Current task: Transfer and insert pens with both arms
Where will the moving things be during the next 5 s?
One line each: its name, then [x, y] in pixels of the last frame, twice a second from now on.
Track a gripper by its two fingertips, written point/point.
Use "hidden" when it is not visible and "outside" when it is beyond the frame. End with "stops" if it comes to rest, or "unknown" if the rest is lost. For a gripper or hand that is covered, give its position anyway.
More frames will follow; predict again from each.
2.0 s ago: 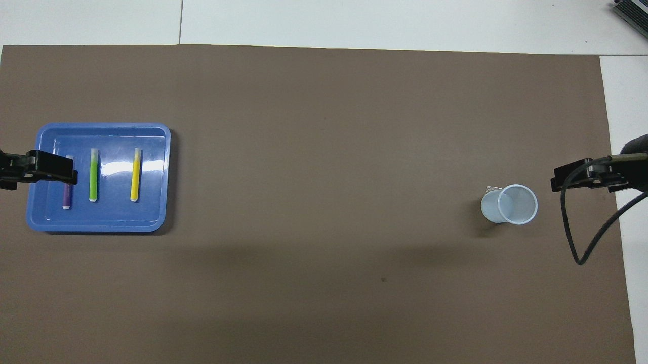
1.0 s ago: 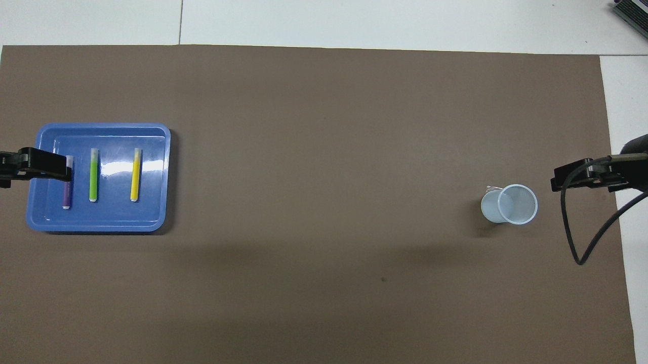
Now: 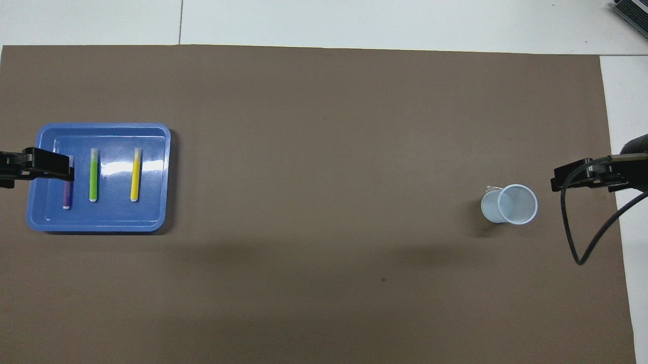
robot's left gripper: [69, 175]/[12, 182] [87, 189]/[35, 196] [106, 197]/[60, 201] [123, 180]/[82, 183] [139, 172]/[101, 174] [151, 170]/[115, 171] [152, 169]/[120, 170] [145, 169]/[125, 169] [138, 167]/[132, 168] [136, 168]/[130, 169] [136, 159]/[130, 162]

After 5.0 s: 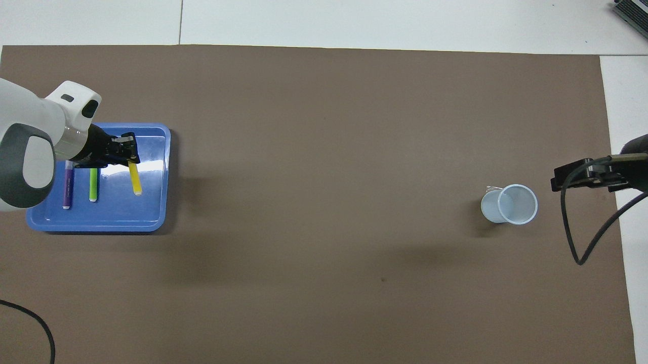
yellow pen: [133, 171] [167, 173] [212, 177] [242, 190] [259, 208] [273, 215] [276, 219] [276, 219] [276, 220] [302, 227] [384, 241]
robot's left gripper: [136, 159]/[129, 162] [158, 163]/[153, 169] [206, 170]/[204, 178] [237, 185]/[236, 194] [256, 203]/[255, 212] [267, 210]/[266, 219] [273, 214]/[273, 223] [272, 215]/[272, 224] [273, 216]/[273, 225] [273, 204]/[267, 241] [227, 209]/[213, 238]
robot's right gripper: [609, 186]/[556, 185] [609, 186]/[556, 185] [582, 192]/[530, 201] [473, 190]/[431, 186] [373, 217]/[327, 204] [326, 218]/[284, 195] [310, 226]/[276, 208] [301, 224]/[284, 215] [296, 222]/[287, 218] [304, 227]/[296, 223] [397, 236]/[388, 237]

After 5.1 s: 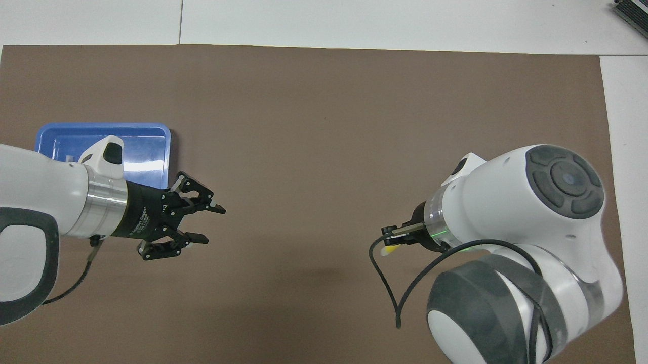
yellow pen: [396, 243] hidden [533, 200] [524, 200] hidden [514, 201] [513, 201] [511, 201] hidden hidden hidden
robot's left gripper: [218, 209]/[203, 236] [147, 213]/[124, 227] [87, 215]/[59, 217] [76, 195]/[49, 194] [87, 182]/[62, 181] [98, 175]/[75, 174] [103, 169]/[80, 168] [104, 169]/[83, 168] [100, 166]/[93, 166] [94, 168]/[87, 168] [100, 163]/[94, 165]
robot's right gripper: [410, 237]/[401, 239] [502, 219]/[494, 226] [545, 186]/[540, 194] [533, 186]/[528, 194] [521, 206]/[515, 212] [535, 202]/[512, 225] [525, 217]/[500, 238] [508, 226]/[478, 243] [477, 231]/[440, 244] [434, 238]/[394, 239] [411, 244]/[373, 234]

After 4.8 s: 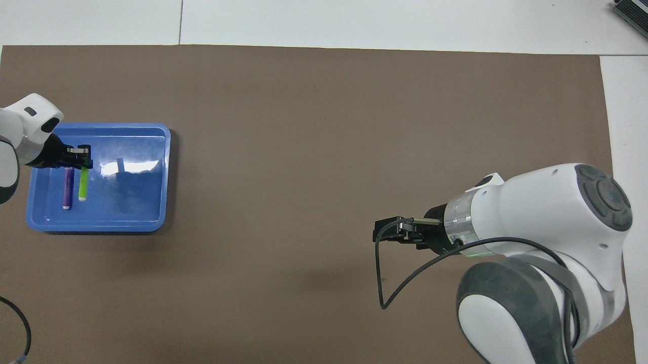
green pen: [84, 174] [115, 174] [149, 172] [171, 185] [202, 195] [220, 205] [224, 211] [221, 211] [229, 211] [274, 212] [361, 227]
robot's left gripper: [89, 164]/[82, 165] [116, 162]/[110, 167] [151, 163]/[147, 170] [175, 179]/[173, 187] [207, 191]/[207, 200] [220, 198]/[219, 207] [225, 205]/[224, 214] [221, 205]/[220, 214] [222, 203]/[220, 218] [207, 201]/[203, 222] [166, 215]/[152, 229]
robot's right gripper: [416, 244]/[376, 237] [394, 247]/[357, 232] [358, 253]/[324, 231] [324, 244]/[296, 222] [276, 243]/[249, 221] [254, 223]/[227, 200] [245, 218]/[224, 200] [238, 212]/[231, 207] [239, 211]/[232, 206] [275, 215]/[267, 211] [362, 221]/[353, 220]

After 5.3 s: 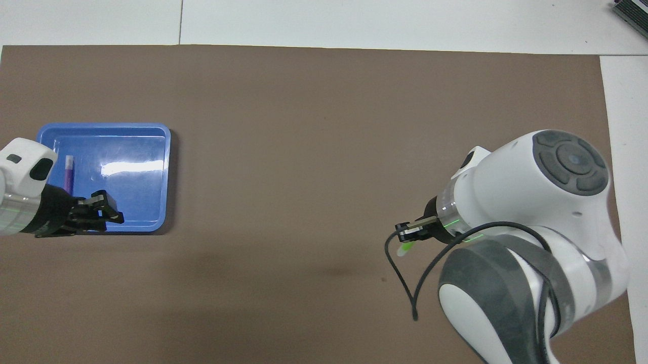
green pen: [412, 241] hidden hidden [524, 204] [512, 204] [505, 204] [506, 202] [506, 202] hidden hidden hidden
purple pen: [68, 182] [68, 182] [68, 182] [68, 182] [68, 182] [67, 182] [65, 181] [71, 176] [125, 176] [184, 178] [215, 199]
robot's left gripper: [123, 217]/[107, 225] [45, 216]/[25, 217] [42, 198]/[22, 197] [57, 186]/[40, 185] [74, 178]/[54, 178] [73, 175]/[59, 175] [71, 174]/[62, 174] [75, 168]/[66, 170] [127, 162]/[120, 168] [182, 167]/[178, 177] [211, 190]/[209, 201]
robot's right gripper: [418, 234]/[409, 236] [507, 226]/[500, 232] [539, 199]/[534, 207] [527, 197]/[523, 205] [517, 206]/[513, 212] [523, 200]/[512, 218] [532, 208]/[519, 226] [494, 223]/[477, 236] [456, 236]/[436, 244] [412, 222]/[392, 224] [342, 215]/[321, 209]

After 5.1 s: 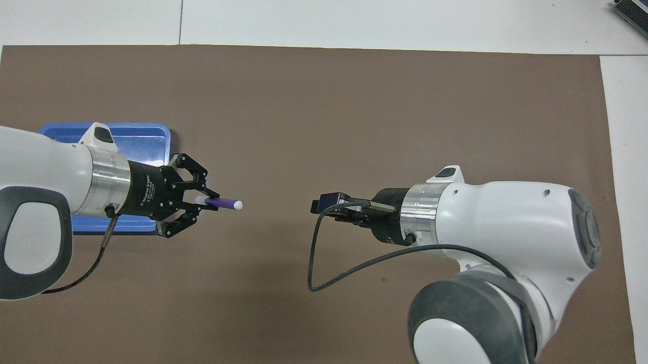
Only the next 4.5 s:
purple pen: [219, 202] [240, 209] [248, 213] [247, 213] [247, 213] [248, 214] [258, 217] [337, 234] [385, 247] hidden
robot's left gripper: [215, 194]/[213, 205] [234, 203]/[233, 214] [242, 205]/[241, 217] [242, 205]/[241, 217] [241, 205]/[240, 217] [241, 205]/[240, 217] [237, 187]/[233, 234] [211, 183]/[197, 230] [113, 195]/[82, 229] [81, 193]/[39, 217]
robot's right gripper: [336, 215]/[314, 208] [287, 221]/[262, 209] [266, 227]/[239, 217] [262, 220]/[248, 215] [264, 214]/[255, 210] [264, 214]/[256, 211] [271, 219]/[263, 216] [340, 227]/[332, 228] [446, 237]/[439, 242] [528, 221]/[523, 229]

